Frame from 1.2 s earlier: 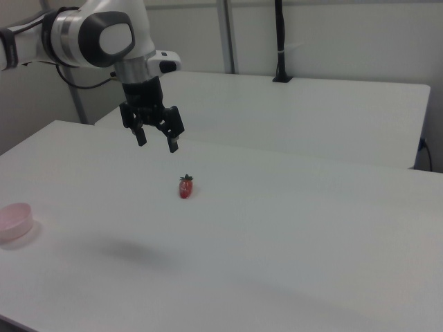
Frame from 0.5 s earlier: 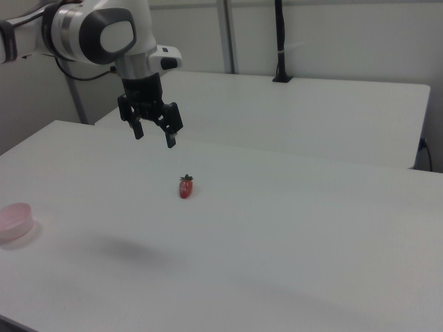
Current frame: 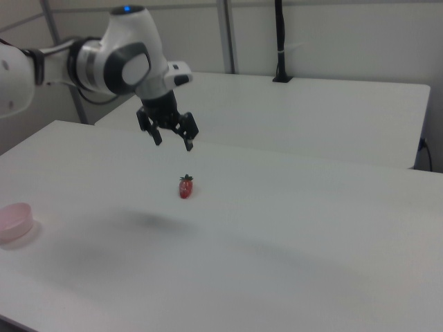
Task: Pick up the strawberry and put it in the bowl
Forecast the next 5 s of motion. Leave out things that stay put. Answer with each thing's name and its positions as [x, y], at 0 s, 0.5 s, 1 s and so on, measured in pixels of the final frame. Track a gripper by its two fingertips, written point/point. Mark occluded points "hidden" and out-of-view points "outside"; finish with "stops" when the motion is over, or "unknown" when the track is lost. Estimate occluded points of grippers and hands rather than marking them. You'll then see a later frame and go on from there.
red strawberry: [186, 187] [186, 187] [186, 187] [185, 187] [184, 187] [184, 187] [183, 188] [181, 176] [176, 155] [171, 133] [115, 133]
black two-finger gripper: [158, 144]/[190, 149] [157, 172]/[188, 174] [167, 182]/[193, 184] [171, 186]/[194, 186] [170, 186]/[193, 185] [170, 185]/[191, 183] [171, 191]/[191, 189] [171, 183]/[189, 181] [168, 161]/[185, 159] [166, 140]/[181, 137] [110, 140]/[125, 137]

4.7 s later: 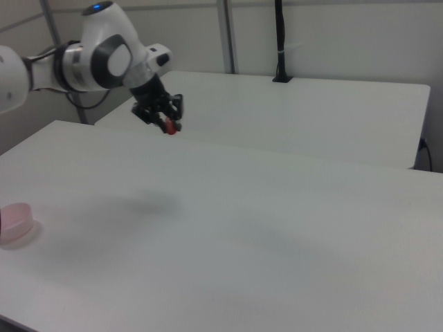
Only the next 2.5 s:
red strawberry: [170, 125] [80, 138] [36, 163] [22, 198] [14, 219] [14, 219]
black two-finger gripper: [165, 131]/[179, 129] [75, 145]/[90, 142] [28, 165]/[47, 162] [10, 189]/[36, 186] [16, 185]/[45, 183] [47, 149]/[76, 150]

